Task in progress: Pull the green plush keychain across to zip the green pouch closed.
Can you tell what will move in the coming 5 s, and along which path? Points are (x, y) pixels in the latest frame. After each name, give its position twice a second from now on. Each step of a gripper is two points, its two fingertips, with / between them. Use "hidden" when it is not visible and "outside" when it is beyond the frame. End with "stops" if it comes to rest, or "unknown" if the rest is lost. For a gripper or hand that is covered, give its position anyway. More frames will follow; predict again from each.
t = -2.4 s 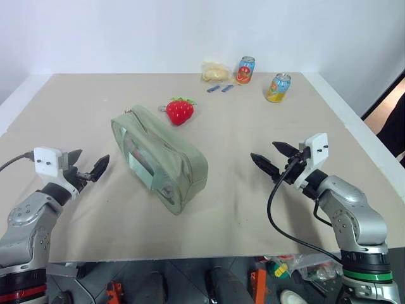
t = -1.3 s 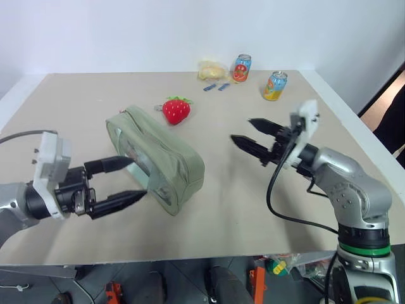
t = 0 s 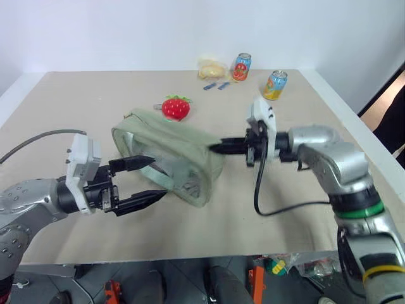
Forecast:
green pouch: (169, 157) (184, 145) (187, 143) (189, 142) (190, 143) (193, 146) (193, 147) stops
green plush keychain: hidden (136, 123) (139, 123) (140, 123) (140, 125) (139, 135) (138, 141) (138, 141) (137, 141) (139, 140) (154, 103)
left gripper: (156, 160)/(168, 191) (162, 159)/(173, 190) (165, 158)/(176, 187) (172, 155)/(183, 184) (172, 153)/(184, 183) (167, 150)/(179, 178) (141, 137)/(157, 156) (123, 146)/(140, 151) (131, 144)/(137, 147) (135, 144)/(138, 146) (149, 97)/(151, 100)
right gripper: (220, 140)/(208, 148) (235, 124)/(229, 134) (243, 123)/(233, 137) (239, 127)/(228, 140) (237, 133)/(229, 139) (241, 133)/(235, 140) (241, 135)/(236, 141) stops

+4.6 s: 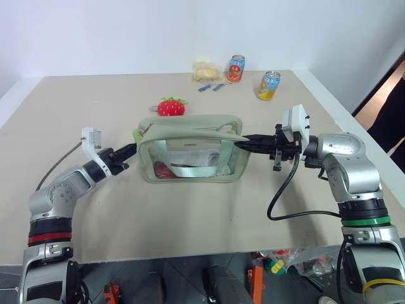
green pouch: (192, 148) (194, 149) (194, 149) (194, 149) (194, 152) (194, 152) (194, 152) (195, 151) (202, 152) (206, 153) (206, 153)
green plush keychain: (140, 139) (158, 94) (176, 116) (170, 119) (169, 122) (168, 121) (168, 120) (168, 119) (174, 123) (177, 124) (177, 126)
left gripper: (135, 144)/(138, 146) (152, 85)/(154, 89) (168, 106)/(174, 112) (136, 122)/(150, 138) (129, 133)/(146, 150) (127, 134)/(144, 147) (135, 140)/(148, 148) (144, 146)/(151, 149) (153, 151)/(160, 154) (155, 151)/(163, 155) (156, 151)/(165, 155)
right gripper: (240, 136)/(234, 143) (242, 137)/(235, 144) (242, 137)/(235, 144) (242, 137)/(235, 144) (242, 136)/(235, 143) (242, 136)/(236, 145) (243, 135)/(236, 147) (244, 135)/(237, 149) (216, 80)/(210, 114) (188, 92)/(178, 115) (181, 108)/(170, 127)

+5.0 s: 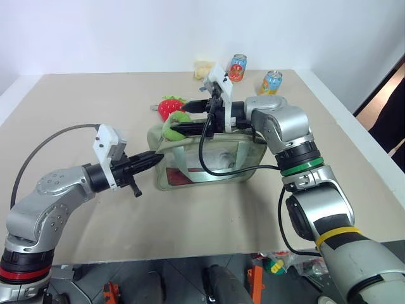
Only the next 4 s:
green plush keychain: (177, 126) (180, 123) (203, 108) (240, 105) (284, 119) hidden hidden (264, 165) (264, 165)
left gripper: (156, 151)/(165, 155) (157, 150)/(166, 154) (159, 147)/(167, 149) (160, 145)/(168, 148) (161, 145)/(169, 148) (161, 145)/(169, 147) (161, 144)/(169, 147) (151, 133)/(167, 144) (136, 125)/(157, 141)
right gripper: (181, 108)/(170, 127) (185, 110)/(179, 120) (209, 95)/(203, 102) (247, 93)/(240, 99) (292, 110)/(285, 115) (278, 132)/(273, 137) (264, 145)/(261, 151) (284, 121)/(272, 135) (293, 120)/(278, 139)

